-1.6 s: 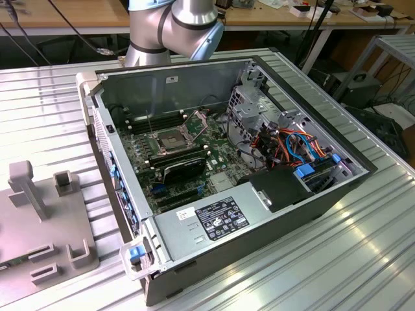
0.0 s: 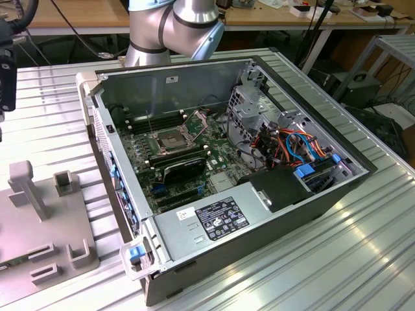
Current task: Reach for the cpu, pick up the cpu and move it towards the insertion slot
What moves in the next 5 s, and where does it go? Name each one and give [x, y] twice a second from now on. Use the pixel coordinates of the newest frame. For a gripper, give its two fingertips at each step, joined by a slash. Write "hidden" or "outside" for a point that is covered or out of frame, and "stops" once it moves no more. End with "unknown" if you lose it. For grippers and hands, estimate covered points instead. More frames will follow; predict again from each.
square silver CPU chip: hidden hidden hidden hidden [5, 134] [13, 132] [21, 131] [29, 129] [39, 127] [49, 125] [56, 124]
gripper: outside [8, 142]/outside [17, 140]/outside [25, 139]/outside [32, 137]/outside [40, 136]/outside [48, 134]/[3, 142] [56, 133]/[13, 140] [64, 131]/[22, 138] [74, 130]/[33, 136] [80, 129]/[40, 135]

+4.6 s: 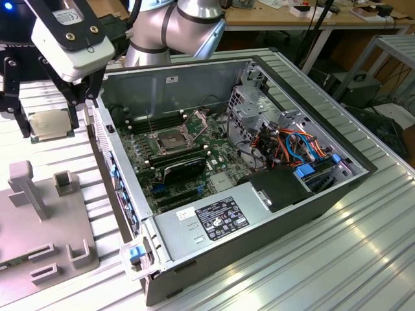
square silver CPU chip: [51, 125] [57, 124] [65, 122] [77, 121] [88, 119] [100, 118] [114, 115] [130, 113] [145, 110] [158, 108] [172, 106]
gripper: [75, 129]/[34, 136] [82, 128]/[42, 135] [88, 127]/[50, 133] [98, 125]/[60, 131] [105, 124]/[69, 130] [117, 122]/[82, 127] [131, 120]/[97, 125] [145, 118]/[114, 123] [160, 115]/[130, 120] [173, 113]/[144, 118] [185, 111]/[157, 115]

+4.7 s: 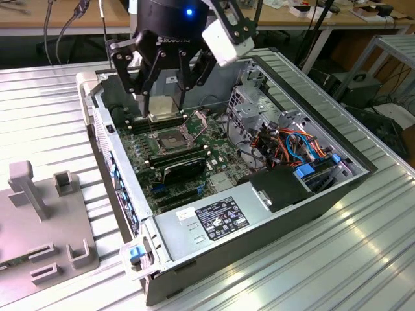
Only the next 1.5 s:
square silver CPU chip: [162, 108] [178, 105] [192, 103] [205, 100]
gripper: [177, 112]/[149, 117] [190, 110]/[163, 114] [207, 108]/[182, 111] [214, 104]/[190, 107]

